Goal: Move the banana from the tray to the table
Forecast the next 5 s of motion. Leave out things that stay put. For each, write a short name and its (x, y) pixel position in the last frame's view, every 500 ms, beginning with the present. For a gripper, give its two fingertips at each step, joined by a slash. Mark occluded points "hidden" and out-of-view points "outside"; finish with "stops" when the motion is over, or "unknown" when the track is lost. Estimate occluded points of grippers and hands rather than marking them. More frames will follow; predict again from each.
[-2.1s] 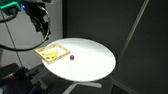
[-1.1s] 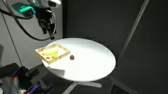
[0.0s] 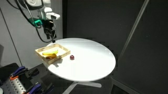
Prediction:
gripper: (54, 43)/(49, 40) (53, 45)/(49, 42) (52, 45)/(48, 42) (51, 46)/(47, 44) (51, 46)/(47, 44) (51, 47)/(47, 44) (49, 46)/(46, 44) (48, 47)/(46, 44) (50, 48)/(48, 45) (50, 49)/(49, 46) (50, 50)/(49, 47)

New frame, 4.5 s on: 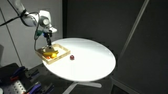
gripper: (50, 49)/(49, 46) (50, 49)/(49, 47) (50, 52)/(49, 49) (50, 52)/(49, 50) (51, 53)/(49, 50) (51, 53)/(50, 51) (51, 53)/(50, 51) (51, 53)/(50, 51) (51, 54)/(50, 51) (51, 54)/(50, 52) (51, 54)/(50, 53)

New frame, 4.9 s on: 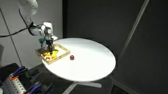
yellow banana: (50, 53) (50, 52) (49, 50) (50, 49) (52, 48) (55, 48) (58, 50) (62, 51) (66, 54) (67, 57) (69, 60)
gripper: (51, 54)/(50, 53) (50, 54)/(50, 53) (50, 51)/(49, 50) (50, 48)/(49, 48) (53, 47)/(52, 47) (57, 48)/(55, 48) (61, 50)/(59, 49) (65, 52)/(63, 51) (68, 55)/(66, 54) (70, 59)/(68, 57) (72, 62)/(70, 60)

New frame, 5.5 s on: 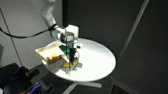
gripper: (73, 65)/(71, 63) (74, 66)/(72, 64) (74, 67)/(72, 65) (74, 67)/(72, 65) (75, 67)/(71, 62) (73, 63)/(69, 59) (70, 59)/(65, 55) (66, 55)/(61, 51) (62, 51)/(57, 48) (57, 48)/(52, 45) (54, 46)/(48, 44)

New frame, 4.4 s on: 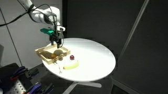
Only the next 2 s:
gripper: (58, 48)/(53, 46) (54, 47)/(49, 44) (53, 45)/(48, 43) (51, 44)/(47, 41) (49, 41)/(44, 39)

